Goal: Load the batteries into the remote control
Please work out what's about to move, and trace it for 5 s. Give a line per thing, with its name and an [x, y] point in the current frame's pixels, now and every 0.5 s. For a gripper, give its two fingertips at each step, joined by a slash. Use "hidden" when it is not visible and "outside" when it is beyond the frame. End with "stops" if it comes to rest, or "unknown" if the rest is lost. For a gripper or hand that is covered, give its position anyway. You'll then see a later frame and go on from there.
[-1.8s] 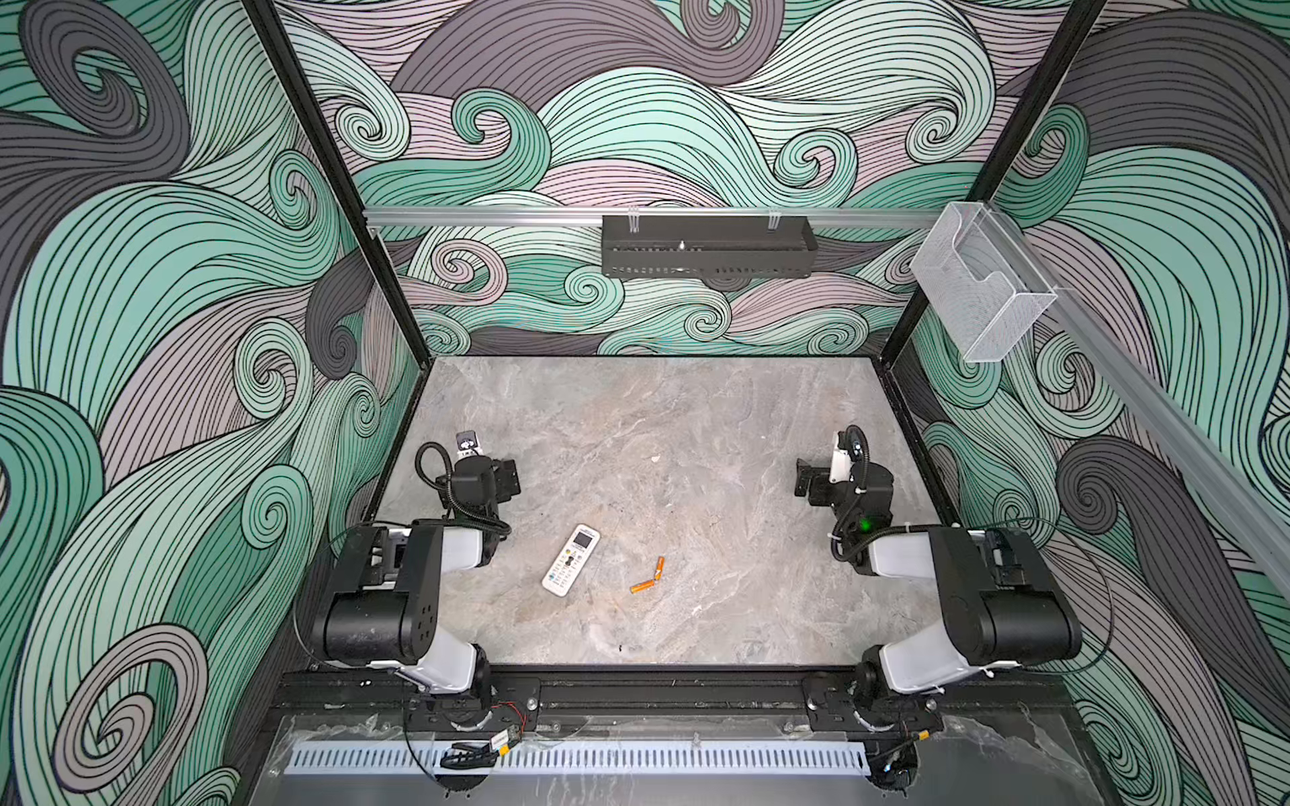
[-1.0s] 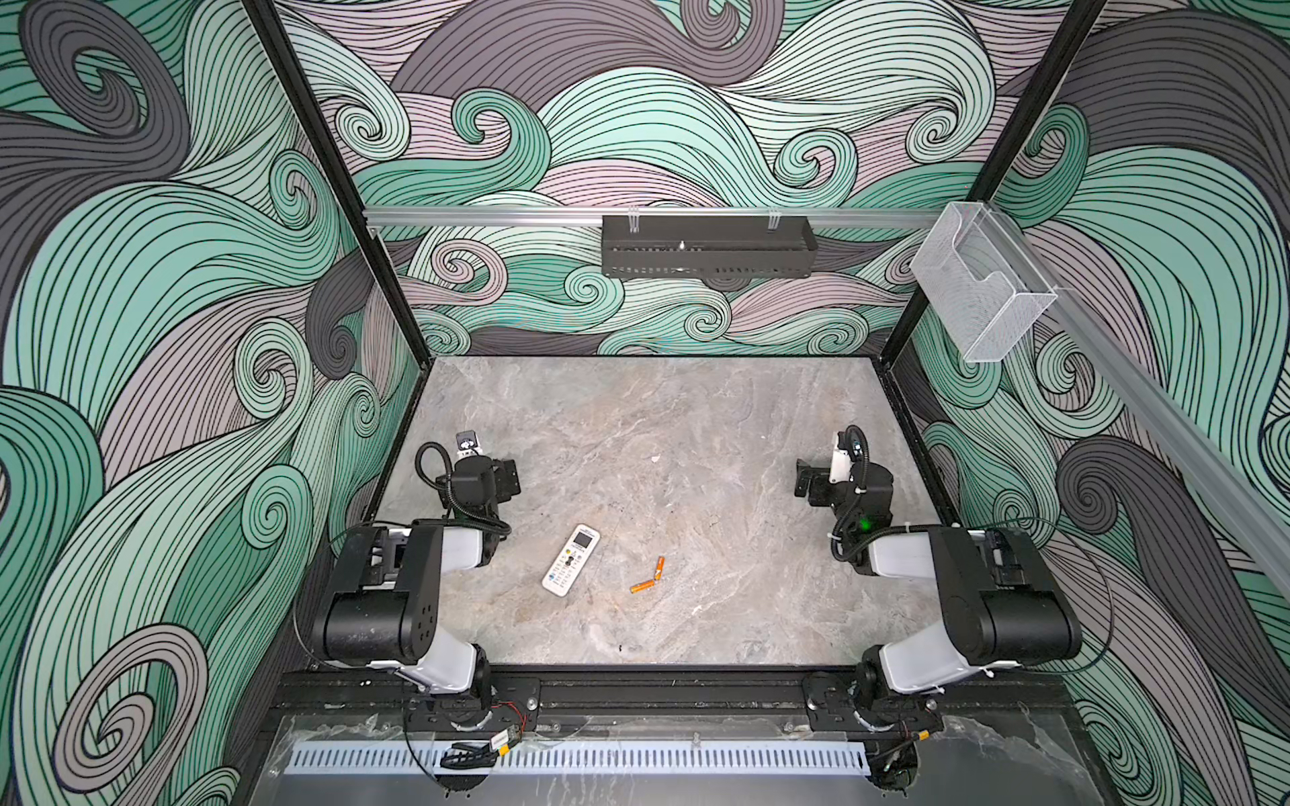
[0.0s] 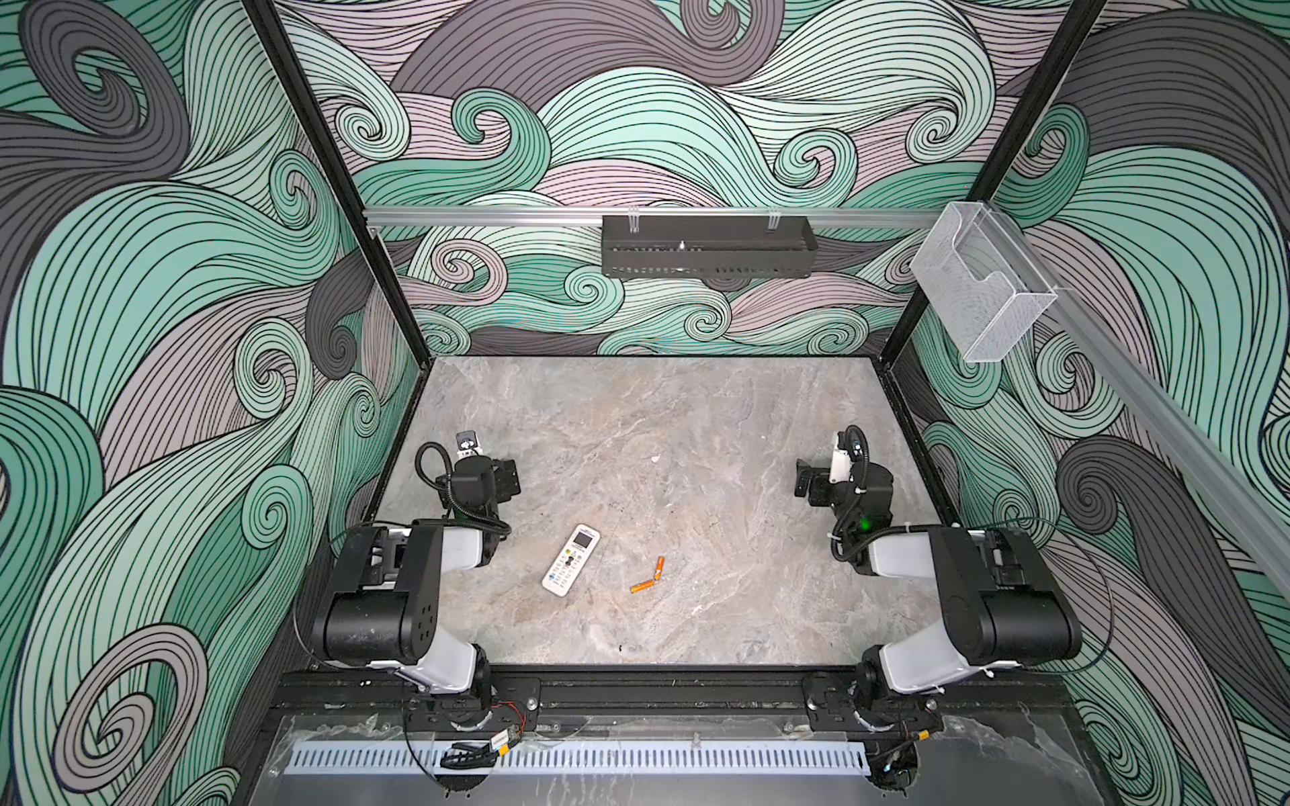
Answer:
robot's left gripper: [454, 474]/[501, 463] [454, 474]/[501, 463] [454, 474]/[501, 463] [454, 474]/[501, 463] [455, 457]/[504, 447] [482, 472]/[531, 460] [525, 496]/[574, 492] [550, 511]/[595, 514] [557, 524]/[602, 532] [558, 534]/[600, 544] [562, 543]/[597, 551]
robot's right gripper: [799, 462]/[846, 463] [799, 462]/[846, 463] [799, 462]/[846, 463] [799, 462]/[846, 463] [802, 442]/[852, 444] [773, 451]/[821, 452] [738, 478]/[783, 472] [705, 512]/[745, 496] [693, 531]/[731, 511] stops

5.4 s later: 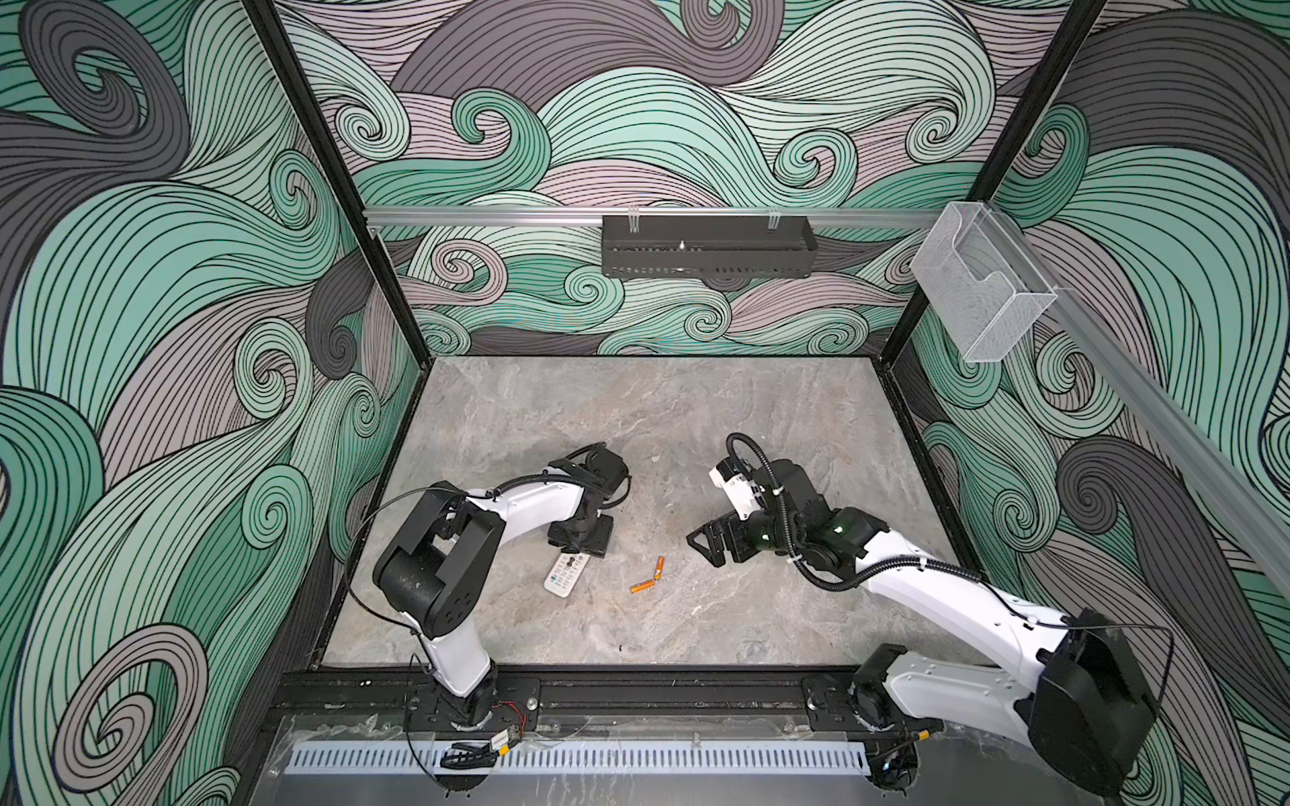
white remote control: [570, 560] [575, 559] [592, 537] [631, 503] [661, 491] [673, 494] stops
robot's left gripper: [567, 544]/[594, 550] [568, 543]/[591, 549] [583, 520]/[607, 524] [632, 478]/[653, 480] [665, 459]/[679, 466] [677, 460]/[687, 473] stops
robot's right gripper: [689, 540]/[725, 521] [689, 538]/[726, 520] [686, 541]/[718, 521] [676, 541]/[695, 513] [677, 533]/[684, 500] [680, 526]/[678, 493] [672, 532]/[667, 502] stops

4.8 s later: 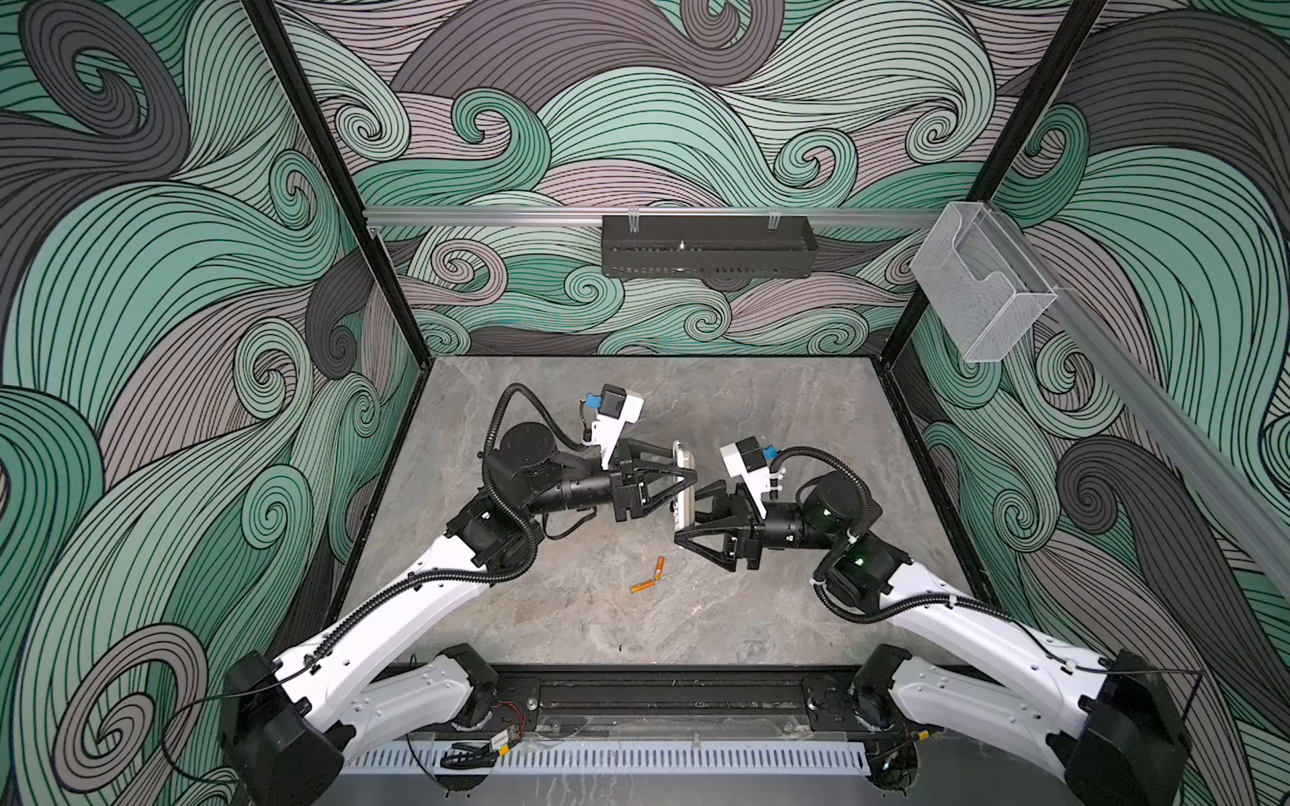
white remote control: [683, 494] [684, 492] [685, 487] [691, 478] [698, 474] [699, 476] [699, 476] [698, 477] [669, 487] [655, 504] [656, 524]
robot's left gripper: [686, 459]/[694, 474] [684, 458]/[693, 473] [663, 443]/[691, 465] [647, 437]/[678, 447] [670, 447]/[697, 452] [689, 439]/[708, 442] [694, 440]/[706, 442] [694, 441]/[702, 442] [667, 445]/[675, 445] [662, 487]/[669, 487] [666, 511]/[672, 511]
robot's right gripper: [675, 536]/[670, 508] [674, 532]/[671, 512] [674, 529]/[678, 510] [682, 507]/[698, 494] [686, 496]/[703, 484] [686, 498]/[704, 486] [687, 498]/[705, 486] [686, 500]/[706, 486] [700, 519]/[722, 496] [692, 551]/[705, 522] [673, 579]/[677, 554]

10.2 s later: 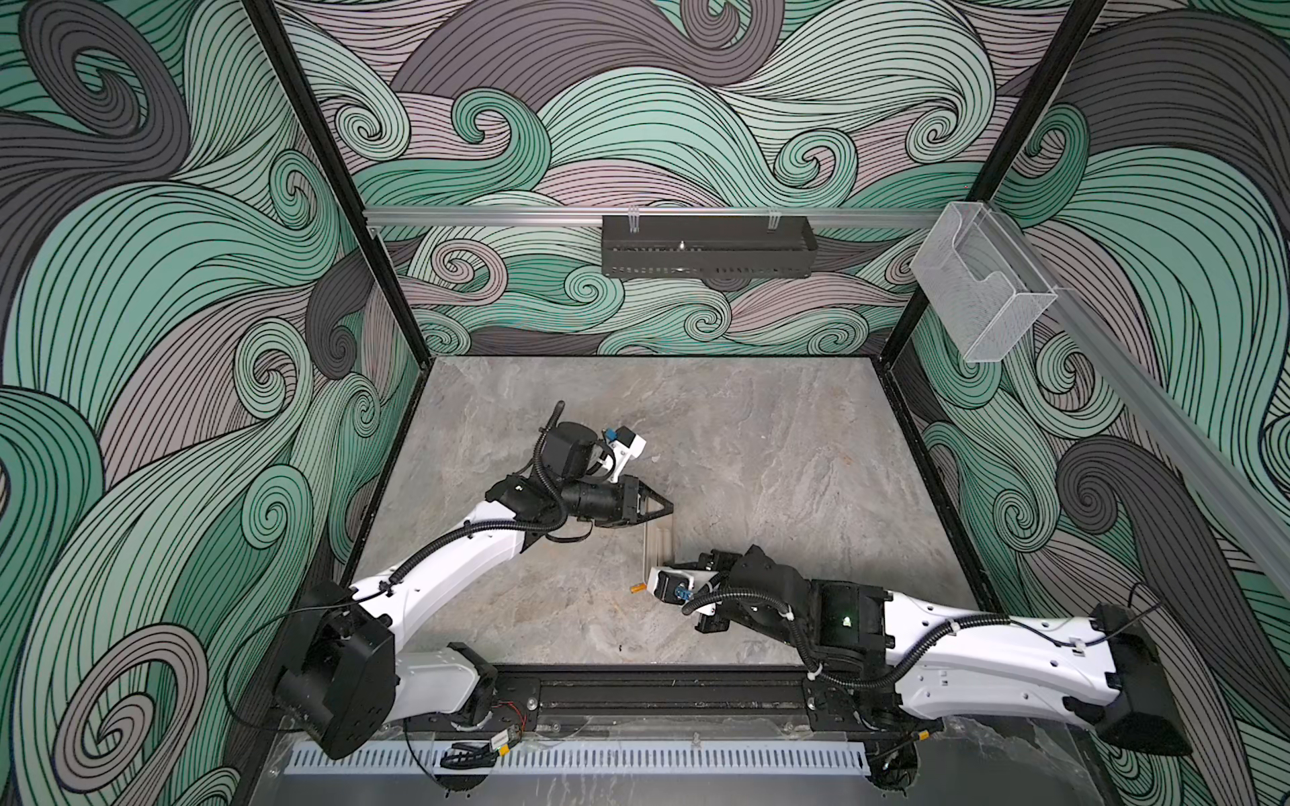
white remote control: [657, 544] [657, 544] [656, 544] [654, 543] [651, 539] [648, 534] [644, 526] stops
robot's left gripper: [665, 513]/[671, 511] [665, 513]/[670, 512] [664, 513]/[670, 512] [664, 515]/[669, 514] [662, 518]/[668, 516] [650, 503]/[657, 501] [638, 487]/[646, 485] stops
robot's right gripper: [664, 572]/[666, 564] [664, 573]/[666, 564] [664, 573]/[666, 561] [662, 576]/[667, 555] [658, 574]/[665, 549] [673, 547]/[687, 520] [670, 533]/[691, 515] [653, 543]/[675, 529] [649, 541]/[669, 530] stops

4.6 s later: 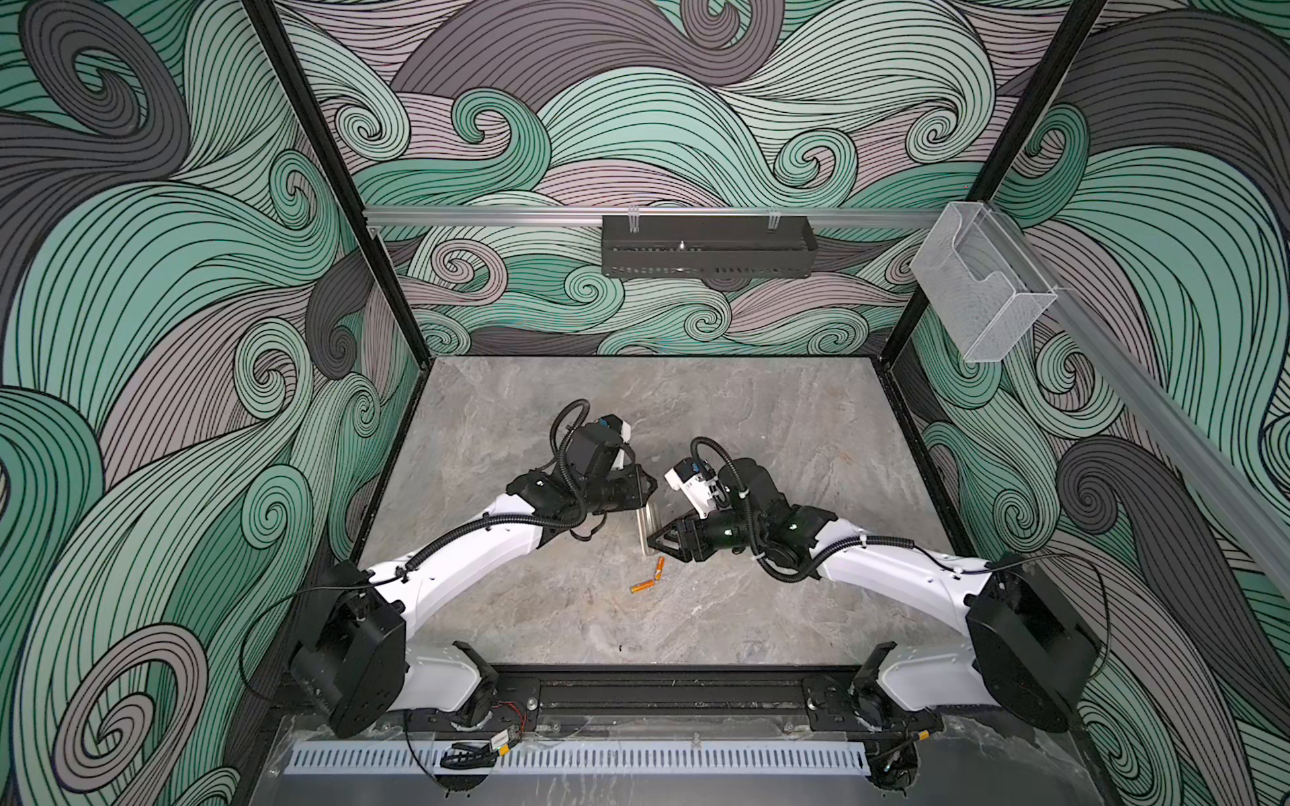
robot's left gripper: [646, 486]/[654, 485] [647, 486]/[655, 485] [646, 486]/[654, 485] [645, 486]/[653, 484] [645, 485]/[653, 484] [645, 485]/[653, 484] [643, 484]/[651, 483] [638, 475]/[646, 474] [627, 478]/[635, 477] [626, 494]/[634, 494] [624, 497]/[631, 497]
robot's right gripper: [649, 542]/[662, 535] [651, 541]/[660, 536] [653, 540]/[660, 536] [653, 539]/[659, 536] [654, 539]/[659, 536] [655, 540]/[661, 537] [656, 541]/[661, 538] [656, 542]/[661, 539] [681, 537]/[687, 534] [713, 528]/[721, 525] [728, 538]/[737, 535]

